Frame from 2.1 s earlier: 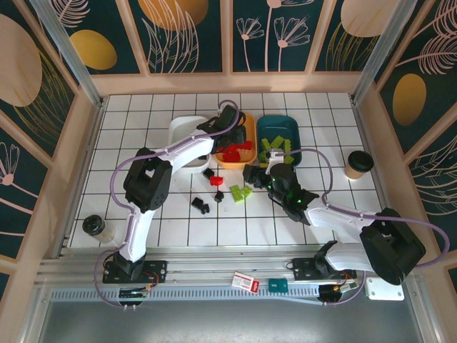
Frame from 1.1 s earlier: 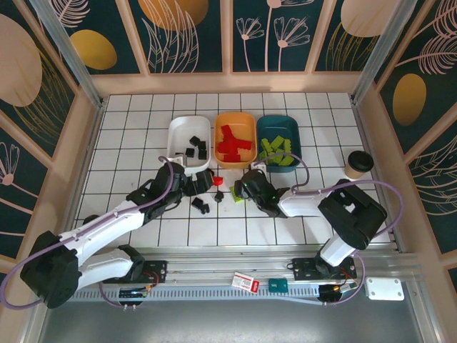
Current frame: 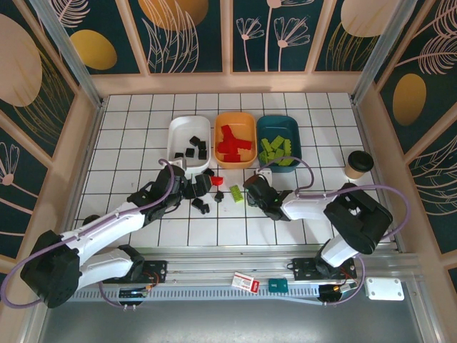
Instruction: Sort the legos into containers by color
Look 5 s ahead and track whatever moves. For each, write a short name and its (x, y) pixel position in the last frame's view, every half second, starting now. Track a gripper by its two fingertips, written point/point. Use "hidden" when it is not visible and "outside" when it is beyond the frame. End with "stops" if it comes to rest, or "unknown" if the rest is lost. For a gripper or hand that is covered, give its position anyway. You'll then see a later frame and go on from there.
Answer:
long lime green lego brick: (236, 193) (236, 193) (236, 193) (236, 193) hidden hidden hidden hidden hidden (272, 147) (272, 147)
robot's left gripper: (185, 184)/(207, 180) (183, 186)/(205, 182) (181, 187)/(203, 183) (178, 187)/(200, 182) (175, 188)/(197, 183) (173, 190)/(196, 185) (184, 189)/(205, 188) (208, 193)/(221, 197) (219, 194)/(220, 195) (189, 146)/(191, 145) (180, 140)/(199, 131)
robot's right gripper: (253, 191)/(260, 191) (274, 154)/(280, 155) (276, 139)/(288, 143) (248, 154)/(263, 154) (229, 195)/(244, 190) (238, 189)/(243, 187) (278, 145)/(283, 146) (272, 146)/(287, 149) (267, 148)/(283, 150) (237, 182)/(252, 178) (202, 217)/(218, 204)

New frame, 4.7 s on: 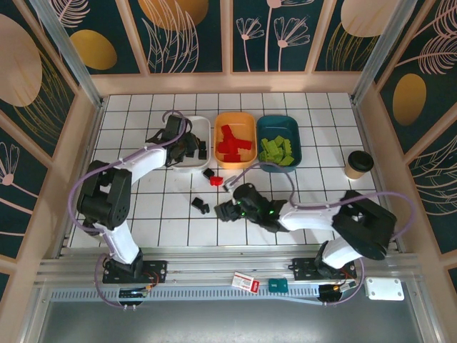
black lego brick: (205, 209) hidden hidden hidden hidden (189, 164) (189, 164) (189, 164) (189, 164) stops
black lego brick: (197, 203) (197, 203) (197, 203) (197, 203) (197, 203) hidden hidden hidden (194, 159) (189, 155) (189, 155)
black lego brick: (208, 173) (208, 173) (208, 173) hidden (208, 173) (208, 173) (208, 173) (208, 173) (209, 173) (218, 172) (218, 172)
robot's left gripper: (187, 143)/(192, 142) (172, 133)/(192, 124) (161, 172)/(181, 163) (163, 191)/(183, 183) (174, 202)/(194, 197) (189, 203)/(202, 203) (189, 188)/(195, 187) (183, 145)/(191, 142) (177, 141)/(197, 135) (177, 174)/(198, 170) (174, 182)/(196, 176)
robot's right gripper: (218, 206)/(232, 197) (198, 214)/(213, 202) (204, 212)/(209, 208) (200, 163)/(205, 160) (187, 146)/(201, 142) (208, 158)/(224, 154) (215, 184)/(232, 179) (209, 183)/(226, 178) (216, 183)/(223, 181) (227, 164)/(233, 163) (237, 166)/(252, 165)

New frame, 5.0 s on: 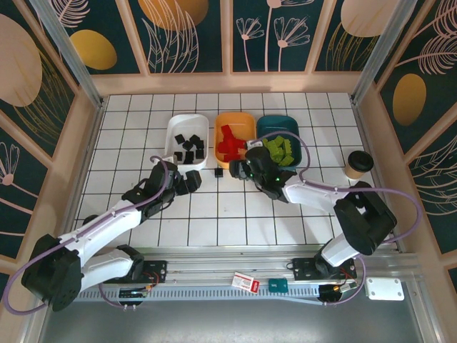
black lego brick: (218, 172) (218, 172) (218, 172) (218, 172) (218, 172) hidden hidden hidden hidden (184, 144) (184, 144)
small red lego brick: hidden (257, 167) hidden hidden (243, 157) (243, 157) (243, 157) hidden hidden hidden hidden
robot's left gripper: (175, 181)/(196, 176) (174, 184)/(195, 179) (174, 185)/(195, 179) (171, 184)/(193, 178) (165, 183)/(188, 176) (164, 185)/(187, 178) (162, 186)/(186, 180) (154, 182)/(178, 175) (147, 182)/(170, 172) (126, 163)/(151, 150) (114, 163)/(139, 154)
robot's right gripper: (234, 163)/(249, 162) (257, 183)/(274, 183) (255, 178)/(262, 177) (239, 136)/(249, 135) (221, 159)/(239, 157) (211, 178)/(228, 175) (217, 175)/(224, 174) (191, 152)/(197, 150) (181, 139)/(197, 134) (218, 150)/(240, 144) (262, 145)/(289, 145)

